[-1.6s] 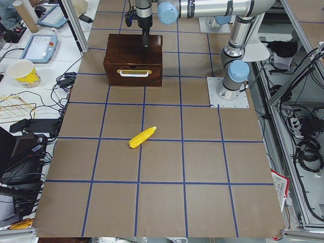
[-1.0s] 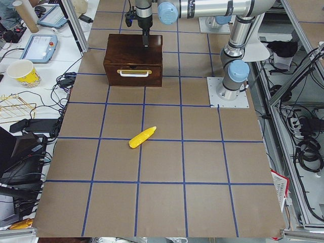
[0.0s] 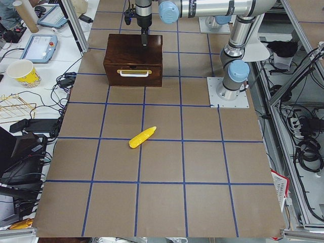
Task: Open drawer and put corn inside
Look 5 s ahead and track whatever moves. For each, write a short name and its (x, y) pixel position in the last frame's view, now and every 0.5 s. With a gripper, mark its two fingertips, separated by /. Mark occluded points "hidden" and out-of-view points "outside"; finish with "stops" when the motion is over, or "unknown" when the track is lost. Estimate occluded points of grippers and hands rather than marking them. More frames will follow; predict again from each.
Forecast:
robot's left gripper: (145, 48)/(146, 38) (146, 48)/(146, 38) (146, 47)/(146, 36) (144, 52)/(144, 41) (140, 67)/(140, 53) (138, 76)/(139, 62) (135, 83)/(137, 69) (134, 87)/(136, 73) (132, 87)/(135, 74) stops

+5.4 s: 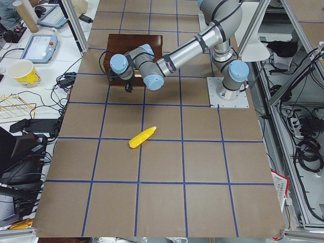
wooden drawer with white handle: (134, 68) (134, 68) (133, 70) (133, 72) (133, 75) (133, 77) (132, 79) (132, 81) stops
robot's left gripper: (132, 89)/(134, 75) (131, 90)/(133, 76) (131, 91)/(133, 77) (131, 95)/(133, 82) (130, 97)/(133, 83) (128, 101)/(132, 87) (127, 102)/(131, 88) (127, 105)/(130, 91) (127, 108)/(131, 94) (128, 107)/(131, 93) (132, 117)/(132, 102)

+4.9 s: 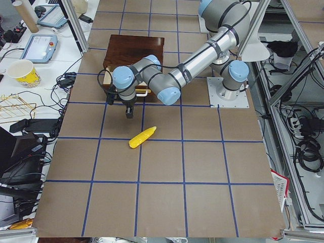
yellow corn cob: (142, 137) (142, 137) (142, 137) (142, 137) (142, 137) (143, 138) (142, 138) (138, 129) (133, 120) (129, 104) (127, 83)
robot's left gripper: (131, 115)/(132, 101) (137, 124)/(134, 109) (143, 134)/(137, 120) (147, 140)/(139, 128) (147, 141)/(139, 130) (147, 143)/(139, 132) (145, 142)/(140, 135) (141, 138)/(139, 135) (134, 126)/(132, 123) (127, 104)/(126, 101) (124, 83)/(125, 79)

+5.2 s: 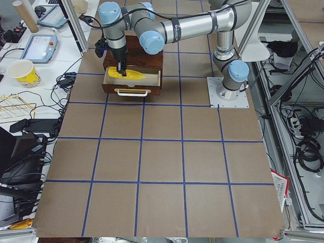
yellow corn cob: (126, 74) (129, 73) (131, 76) (134, 79) (134, 81) stops
robot's left gripper: (125, 76)/(125, 73) (127, 74)/(128, 71) (131, 78)/(131, 75) (132, 81)/(133, 78) (132, 82)/(133, 79) (131, 84)/(133, 75) (129, 78)/(132, 65) (129, 62)/(133, 50) (136, 46)/(140, 37) (146, 45)/(150, 35) (148, 44)/(151, 35)

